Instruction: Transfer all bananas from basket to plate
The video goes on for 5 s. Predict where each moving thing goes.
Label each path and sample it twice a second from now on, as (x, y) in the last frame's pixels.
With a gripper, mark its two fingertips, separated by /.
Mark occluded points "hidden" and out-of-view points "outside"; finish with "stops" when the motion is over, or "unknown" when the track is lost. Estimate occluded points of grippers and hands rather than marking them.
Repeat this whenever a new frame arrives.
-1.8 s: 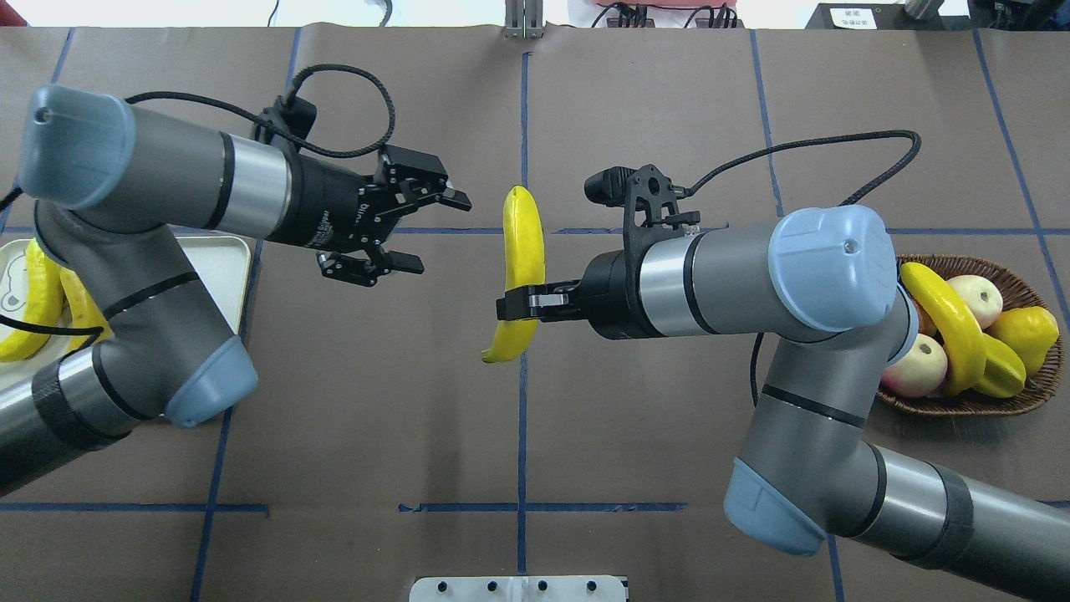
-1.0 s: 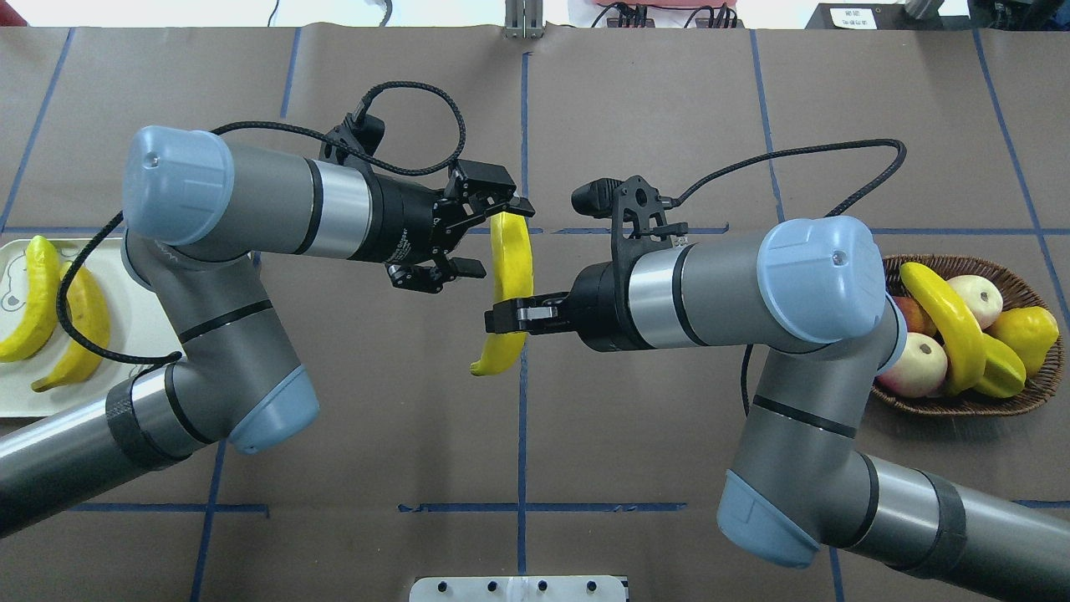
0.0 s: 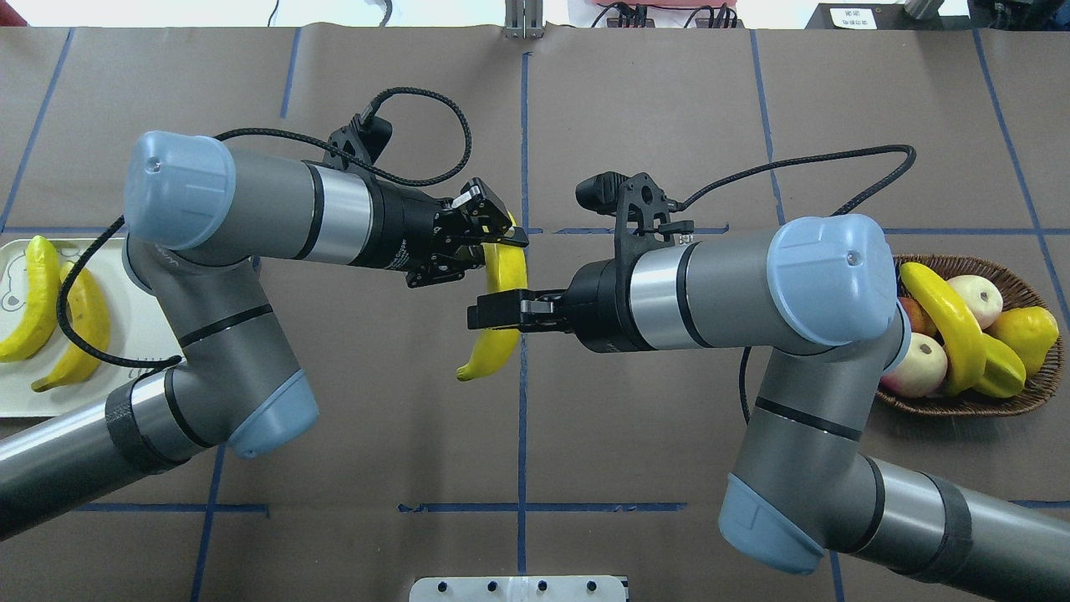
yellow banana: (502, 303) (411, 266) (261, 274) (141, 313) (108, 328) stops
curved yellow banana: (951, 323) (951, 323) (951, 323) (951, 323) (951, 323) (951, 323) (951, 323) (951, 323) (951, 323) (966, 299) (984, 270)
robot's left gripper: (508, 258)/(525, 241) (460, 230)/(477, 213) (289, 219)/(306, 207) (133, 275)/(154, 269) (86, 287)/(135, 274) (95, 283)/(156, 266) (135, 269)/(195, 252) (143, 267)/(203, 250) (149, 264)/(209, 247) stops
robot's right gripper: (472, 320)/(521, 321) (483, 306)/(548, 311) (591, 260)/(658, 270) (707, 257)/(772, 253) (764, 248)/(828, 238) (853, 253)/(915, 236) (918, 289)/(979, 273) (923, 304)/(984, 290) (927, 329)/(984, 317) (939, 334)/(967, 328) (974, 299)/(999, 294)

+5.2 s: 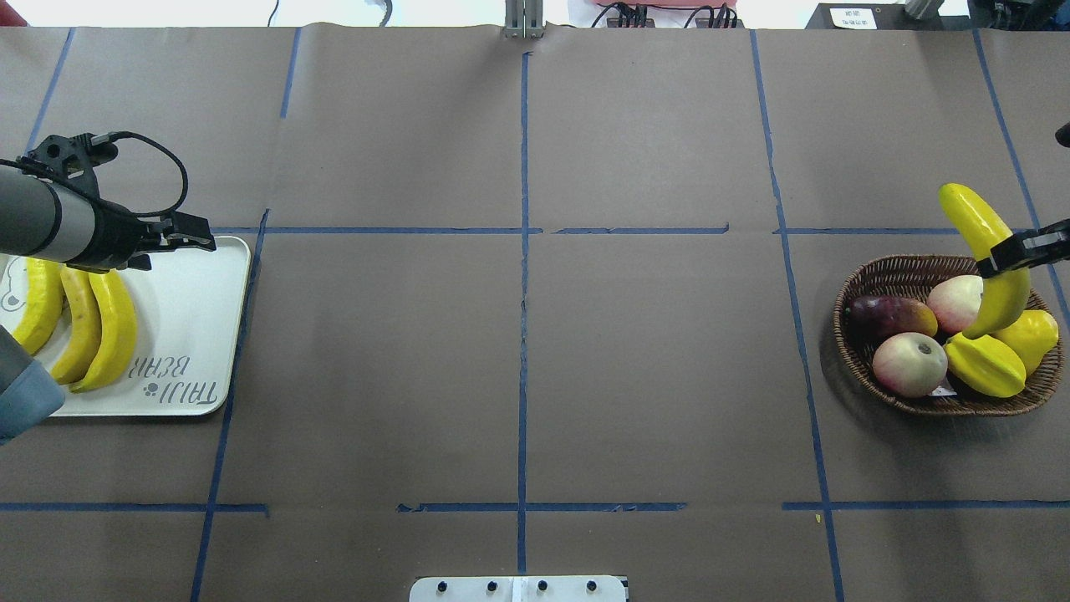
curved yellow banana: (991, 258) (802, 230) (618, 237) (533, 263) (514, 286) (507, 302) (505, 310) (503, 316) (453, 292) (308, 300) (207, 317)
robot's left gripper: (152, 262)/(212, 245) (198, 266)/(255, 247) (302, 246)/(352, 212) (421, 261)/(463, 214) (471, 264)/(515, 217) (478, 276)/(523, 232) (495, 276)/(525, 249) (501, 271)/(519, 256) (464, 251)/(481, 236) (326, 248)/(349, 239) (192, 271)/(217, 265)
robot's right gripper: (972, 265)/(998, 261) (781, 236)/(804, 234) (575, 258)/(596, 260) (514, 280)/(536, 283) (500, 305)/(521, 306) (493, 317)/(515, 319) (492, 317)/(514, 319) (484, 312)/(527, 316) (488, 303)/(542, 308) (551, 293)/(612, 302) (709, 229)/(773, 224)

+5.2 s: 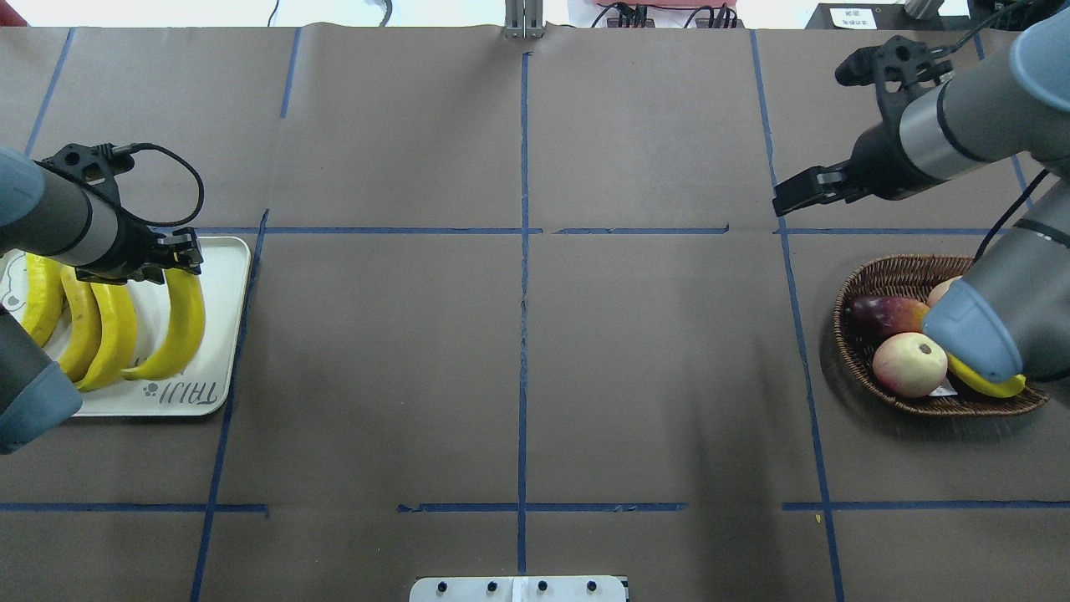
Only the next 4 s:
curved yellow banana: (176, 324) (181, 317) (187, 310) stops
robot's left gripper: (168, 276)/(198, 268) (126, 275)/(193, 259) (63, 236)/(134, 227) outside outside outside stops
robot's right gripper: (776, 207)/(839, 195) (927, 156)/(983, 142) (1056, 180)/outside outside outside outside outside outside outside

